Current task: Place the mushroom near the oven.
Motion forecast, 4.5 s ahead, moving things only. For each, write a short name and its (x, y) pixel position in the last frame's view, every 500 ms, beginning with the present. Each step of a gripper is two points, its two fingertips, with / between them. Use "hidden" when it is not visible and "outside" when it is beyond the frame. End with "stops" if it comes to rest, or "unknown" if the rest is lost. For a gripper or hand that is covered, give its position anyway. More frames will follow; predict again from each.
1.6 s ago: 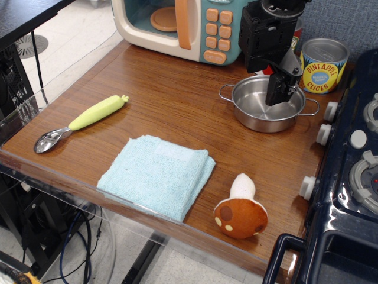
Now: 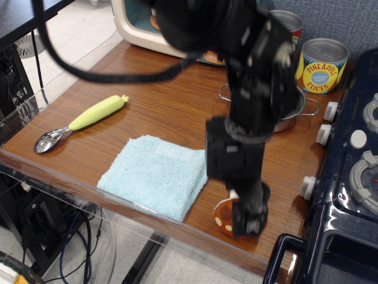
brown and white plush mushroom: (241, 209) (239, 208) (237, 206) (229, 187) (201, 100) (168, 77) (155, 83) (156, 82) (157, 80) (158, 79)
black robot gripper: (245, 234)/(240, 198) (242, 231)/(238, 198) (240, 227)/(236, 198) (232, 206)/(228, 181) (207, 113)/(194, 92) (174, 87)/(161, 70) (162, 92)/(149, 76) (165, 81)/(149, 64) (168, 69)/(148, 51) (171, 57)/(148, 39)

